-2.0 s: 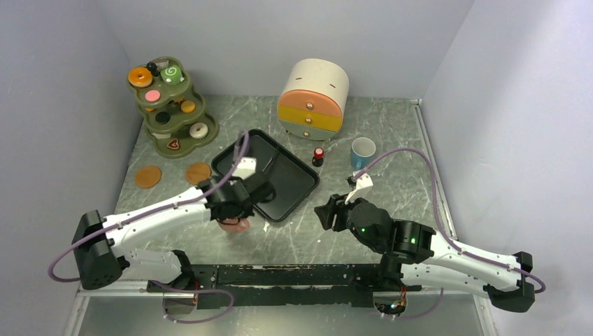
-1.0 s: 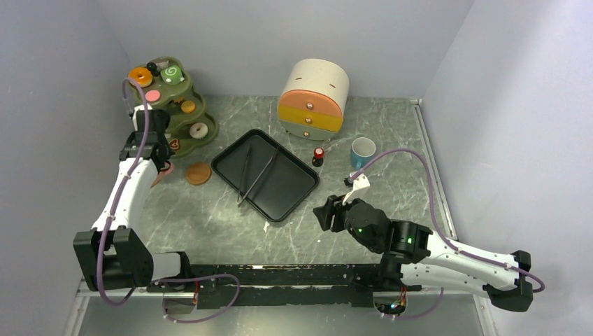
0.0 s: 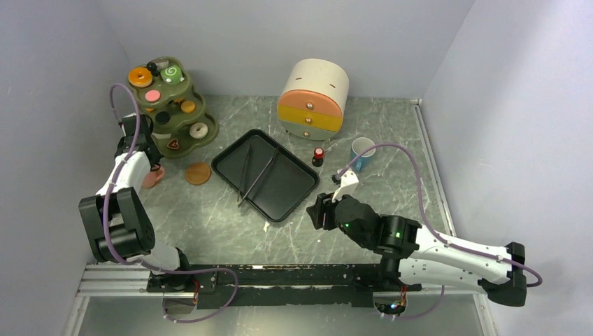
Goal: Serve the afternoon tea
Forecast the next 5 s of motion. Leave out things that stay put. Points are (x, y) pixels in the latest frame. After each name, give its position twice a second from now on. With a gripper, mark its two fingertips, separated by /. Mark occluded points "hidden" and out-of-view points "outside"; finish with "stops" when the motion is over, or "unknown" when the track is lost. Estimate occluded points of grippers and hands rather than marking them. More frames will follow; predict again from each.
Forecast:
pink mug: (148, 174) (148, 174) (148, 172) (148, 171) (146, 170) (146, 169) (139, 166) stops
robot's left gripper: (150, 161)/(150, 160) (150, 160)/(150, 160) (150, 158)/(151, 157) (145, 155)/(152, 152) (130, 142)/(156, 131) (168, 118)/(193, 114) (223, 158)/(242, 163) (222, 164)/(242, 173) (212, 166)/(235, 173) (199, 165)/(225, 169) (192, 164)/(219, 167)
robot's right gripper: (308, 208)/(321, 204) (308, 208)/(321, 203) (308, 208)/(321, 203) (307, 208)/(321, 204) (304, 207)/(317, 202) (295, 188)/(309, 183) (314, 163)/(330, 161) (335, 145)/(355, 146) (353, 155)/(369, 158) (353, 161)/(366, 164) (353, 163)/(363, 166)

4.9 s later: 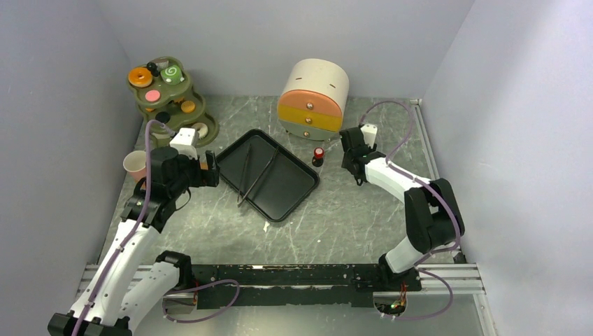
blue mug: hidden hidden hidden hidden (316, 157) (280, 157) (234, 159) (199, 164) (194, 164) stops
robot's left gripper: (193, 164)/(220, 167) (191, 164)/(218, 167) (186, 163)/(213, 165) (182, 164)/(210, 165) (181, 163)/(209, 164) (172, 148)/(201, 145) (156, 142)/(183, 135) (156, 147)/(179, 139) (160, 149)/(182, 140) (162, 149)/(184, 141) (165, 150)/(187, 142)
robot's right gripper: (351, 162)/(363, 165) (354, 165)/(361, 167) (354, 165)/(357, 165) (341, 171)/(345, 171) (329, 172)/(333, 171) (286, 166)/(290, 166) (236, 169)/(239, 168) (207, 174)/(210, 172) (201, 175)/(204, 173) stops

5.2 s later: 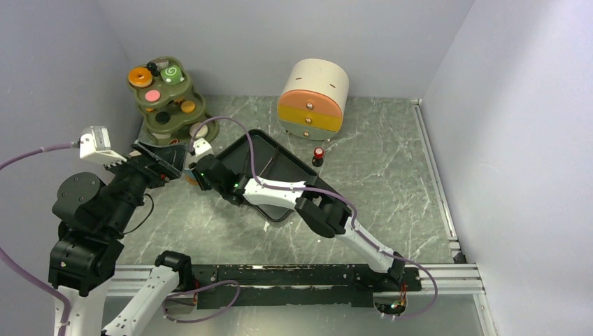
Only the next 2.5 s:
robot's left gripper: (165, 150)/(187, 142) (168, 150)/(192, 143) (167, 147)/(195, 142) (192, 155)/(218, 157) (213, 168)/(235, 173) (217, 171)/(237, 175)
robot's right gripper: (197, 177)/(204, 172) (193, 181)/(214, 168) (206, 174)/(230, 160) (259, 176)/(287, 166) (303, 171)/(332, 169) (307, 184)/(336, 183)

